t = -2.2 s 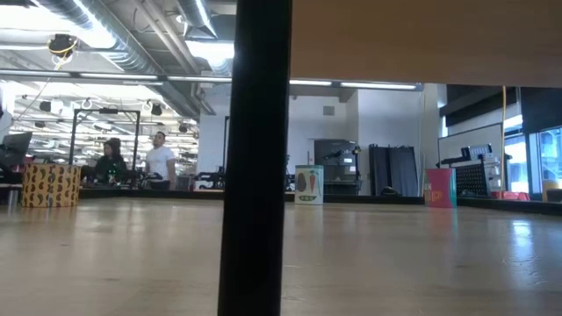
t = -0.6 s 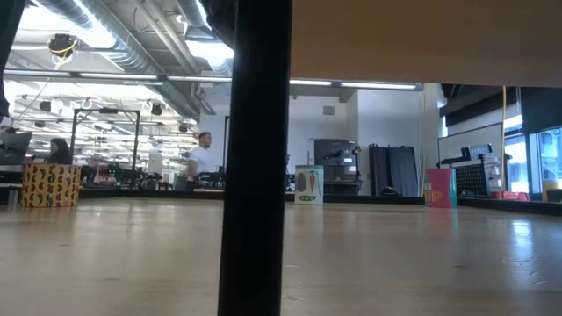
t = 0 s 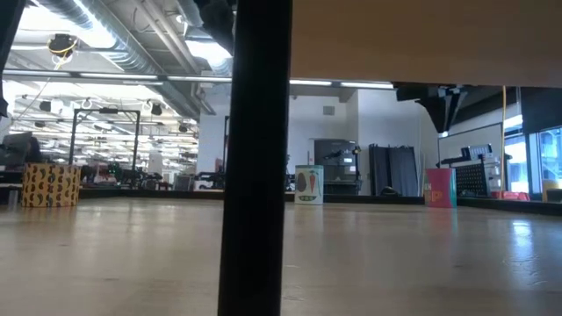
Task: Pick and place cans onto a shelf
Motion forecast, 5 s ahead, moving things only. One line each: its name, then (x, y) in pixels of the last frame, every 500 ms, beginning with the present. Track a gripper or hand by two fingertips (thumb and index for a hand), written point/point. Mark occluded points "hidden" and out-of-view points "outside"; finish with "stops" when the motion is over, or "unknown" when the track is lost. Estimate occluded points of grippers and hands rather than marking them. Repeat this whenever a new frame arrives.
red soup can: (440, 188) (440, 188) (440, 188) (440, 188) (442, 188) (447, 176) (411, 124) (384, 63) hidden hidden hidden
robot's left gripper: (238, 59)/(238, 59) (243, 61)/(243, 61) (244, 66)/(244, 66) (243, 67)/(243, 67) (243, 67)/(243, 67) (243, 68)/(243, 67) (243, 68)/(243, 67) (243, 66)/(242, 66) (239, 50)/(238, 49) stops
robot's right gripper: (435, 135)/(441, 134) (425, 136)/(431, 135) (429, 158)/(435, 156) (428, 167)/(434, 165) (431, 183)/(435, 180) (429, 171)/(429, 171) (399, 115)/(399, 115) (386, 34)/(386, 35) outside outside outside

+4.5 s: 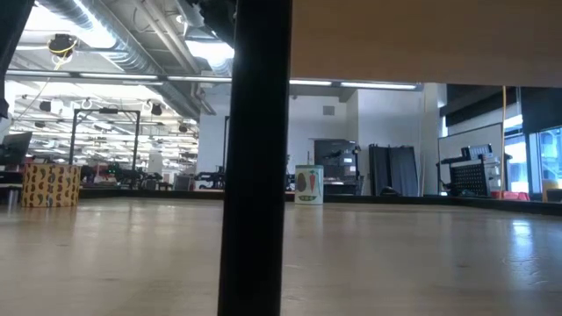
robot's left gripper: (241, 47)/(239, 45) (241, 47)/(240, 45) (241, 47)/(240, 45) (241, 47)/(240, 45) (239, 52)/(238, 50) (261, 49)/(260, 48) (272, 82)/(271, 82) (278, 124)/(275, 125) (276, 121)/(275, 121) (284, 118)/(282, 118) (285, 125)/(282, 125)
robot's right gripper: outside outside outside outside outside outside outside outside outside outside (380, 17)/(382, 18)

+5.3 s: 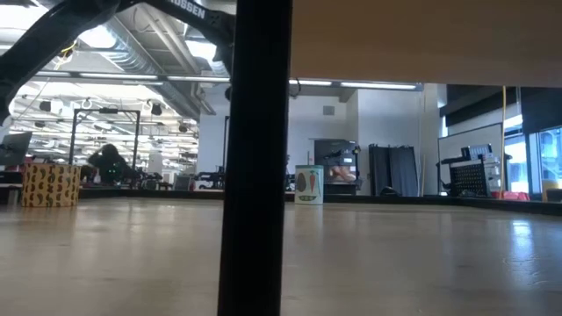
pale green vegetable can: (309, 184) (309, 184) (309, 184) (309, 184) (309, 184) (308, 184) (306, 184) (298, 184) (288, 184) stops
robot's left gripper: (272, 125)/(270, 125) (273, 138)/(270, 138) (277, 130)/(274, 130) (255, 119)/(252, 118) (253, 113)/(250, 112) (252, 114)/(249, 113) (251, 114)/(248, 113) (250, 116)/(247, 115) (249, 120)/(246, 119) (260, 119)/(257, 118) (264, 147)/(259, 149)
robot's right gripper: (348, 38)/(349, 40) (332, 66)/(334, 68) (329, 78)/(332, 80) (327, 130)/(329, 131) (327, 158)/(328, 158) (326, 165)/(327, 165) (321, 171)/(322, 171) (311, 169)/(312, 169) (300, 150)/(301, 150) (305, 103)/(305, 103) (315, 70)/(316, 71)

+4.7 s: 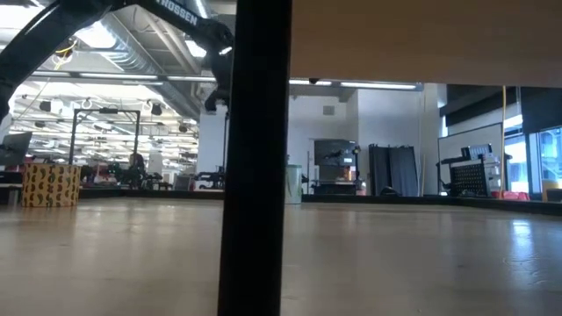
robot's left gripper: (259, 129)/(255, 130) (269, 153)/(265, 156) (277, 147)/(272, 151) (275, 152)/(271, 155) (280, 157)/(275, 161) (278, 158)/(274, 161) (271, 156)/(266, 159) (277, 156)/(272, 159) stops
robot's right gripper: (309, 87)/(309, 87) (317, 70)/(318, 71) (322, 73)/(323, 74) (326, 76)/(327, 76) (329, 78)/(330, 78) (332, 80)/(332, 80) (333, 81)/(334, 81) stops

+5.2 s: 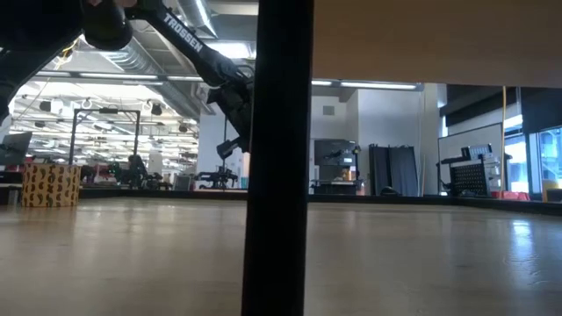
pale green vegetable can: hidden hidden (288, 184) (284, 184) (279, 183) (276, 143) (274, 119) hidden hidden hidden hidden
wooden shelf with black frame: (401, 114) (408, 114) (415, 114) stops
human hand: (93, 3)/(123, 4) (87, 29)/(117, 30) (80, 55)/(110, 56) outside outside outside outside outside outside outside outside
robot's left gripper: (275, 158)/(271, 161) (279, 157)/(274, 160) (277, 165)/(272, 168) (276, 172)/(274, 173) (265, 167)/(265, 167) (257, 139)/(257, 139) (267, 78)/(267, 78) (289, 11)/(289, 11) outside outside outside
robot's right gripper: (335, 83)/(336, 83) (336, 83)/(336, 83) (335, 83)/(336, 83) (335, 83)/(336, 83) (335, 83)/(336, 83) (336, 79)/(337, 79) (353, 36)/(353, 36) (367, 8)/(367, 9) outside outside outside

